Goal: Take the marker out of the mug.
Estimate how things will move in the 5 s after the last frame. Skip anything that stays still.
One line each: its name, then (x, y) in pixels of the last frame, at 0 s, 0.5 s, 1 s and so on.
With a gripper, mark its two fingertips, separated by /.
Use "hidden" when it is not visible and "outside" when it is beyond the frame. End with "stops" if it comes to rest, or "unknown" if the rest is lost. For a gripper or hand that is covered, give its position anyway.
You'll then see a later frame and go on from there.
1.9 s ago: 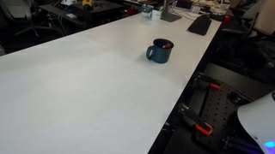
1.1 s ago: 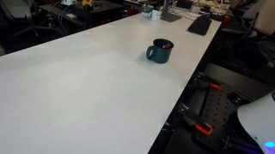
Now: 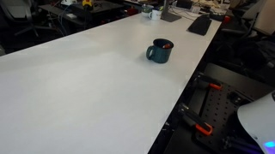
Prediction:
gripper: outside outside outside/(146, 3) outside/(141, 1) outside/(128, 3) (147, 8)/(126, 15) (144, 10)/(124, 18) outside outside outside (163, 2)/(144, 11)

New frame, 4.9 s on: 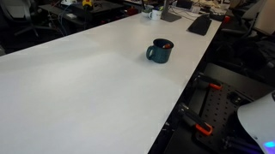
gripper: outside/(144, 9) (162, 12)/(144, 21) (158, 23)/(141, 32) (165, 17)/(148, 26) (168, 17)/(151, 26) (173, 21)/(156, 31) (173, 21)/(156, 32) (173, 24)/(157, 35) (175, 31)/(159, 42) (176, 35)/(161, 47) (176, 35)/(161, 47)

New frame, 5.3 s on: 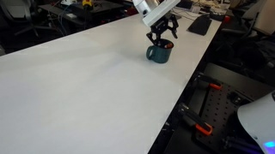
dark green mug: (161, 51) (166, 51) (167, 51) (166, 51) stops
orange-capped marker: (164, 50) (168, 50) (169, 50) (168, 50) (167, 50) (166, 49) (166, 49) (165, 50) (165, 51) (167, 50) (169, 48)
gripper: (175, 38)/(163, 47) (171, 45)/(168, 47) (171, 44)/(168, 47) (175, 40)/(166, 47) (175, 39)/(165, 47) (178, 35)/(164, 47) (178, 35)/(164, 47) (176, 30)/(162, 41) (176, 22)/(160, 32) (182, 31)/(166, 42) (183, 36)/(169, 47)

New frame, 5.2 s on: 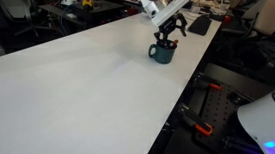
gripper: (184, 36)/(170, 47) (180, 43)/(174, 48) (178, 45)/(177, 46) (180, 42)/(175, 46) (182, 37)/(171, 47) (182, 36)/(169, 48) (181, 32)/(167, 44) (180, 29)/(166, 40) (182, 35)/(168, 46) (182, 37)/(169, 49) (181, 34)/(167, 46)

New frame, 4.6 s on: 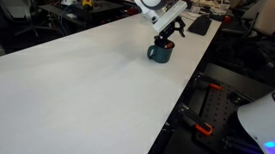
orange-capped marker: (164, 50) (165, 48) (164, 49) (164, 49) (166, 49) (167, 49) (170, 48) (169, 46) (168, 43) (167, 40) (165, 35)
gripper: (182, 37)/(169, 49) (180, 33)/(167, 44) (177, 32)/(164, 44) (176, 33)/(164, 44) (178, 36)/(167, 48) (178, 41)/(170, 49) (176, 45)/(174, 47) (176, 44)/(174, 47) (174, 41)/(171, 44) (170, 34)/(166, 36) (166, 29)/(163, 31)

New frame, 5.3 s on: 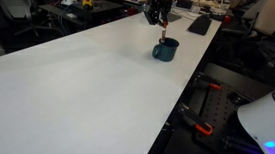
orange-capped marker: (164, 33) (163, 25) (166, 30) (170, 40) (171, 46) (174, 51) (175, 56) (174, 58) stops
gripper: (165, 25)/(162, 28) (164, 14)/(160, 16) (168, 22)/(165, 25) (171, 31)/(169, 35) (171, 39)/(170, 43) (174, 48)/(173, 52) (172, 50)/(171, 54) (170, 50)/(168, 56) (169, 49)/(167, 57) (169, 49)/(167, 57) (168, 46)/(164, 58)

